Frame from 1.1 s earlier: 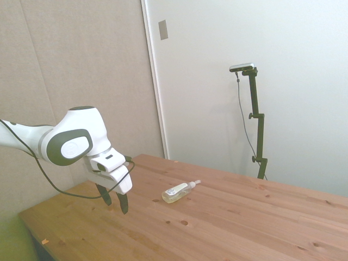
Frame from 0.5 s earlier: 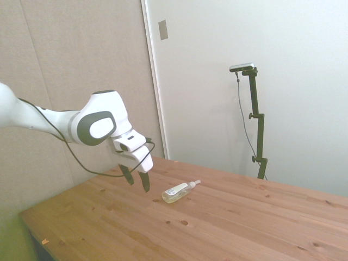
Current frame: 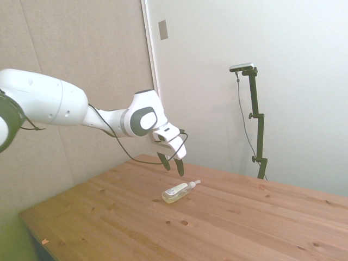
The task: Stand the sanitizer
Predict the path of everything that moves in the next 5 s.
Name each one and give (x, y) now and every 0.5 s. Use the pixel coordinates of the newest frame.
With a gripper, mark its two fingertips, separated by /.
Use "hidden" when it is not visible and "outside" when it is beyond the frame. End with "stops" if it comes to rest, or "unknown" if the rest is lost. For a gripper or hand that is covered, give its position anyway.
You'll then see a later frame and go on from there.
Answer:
clear sanitizer pump bottle: (179, 192) (179, 192) (179, 192) (179, 192) (180, 192) (181, 193) (184, 188) (184, 176) (185, 172) (188, 175) (191, 179)
gripper: (181, 174)/(169, 168) (197, 179)/(185, 173) (203, 185)/(192, 178) (204, 188)/(193, 181) (203, 188)/(196, 183) (202, 188)/(199, 185) (202, 181)/(202, 181) (197, 157)/(197, 157) (190, 151)/(190, 150) (191, 154)/(191, 154) (193, 160)/(193, 160)

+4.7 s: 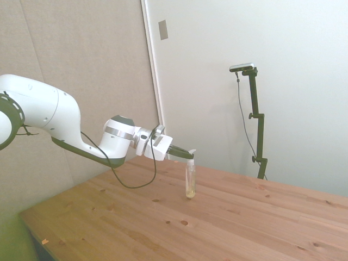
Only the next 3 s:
gripper: (191, 156)/(191, 156) (193, 162)/(194, 161) (190, 163)/(191, 161) (185, 165)/(185, 159) (170, 169)/(166, 162) (160, 181)/(151, 176) (156, 185)/(140, 182)

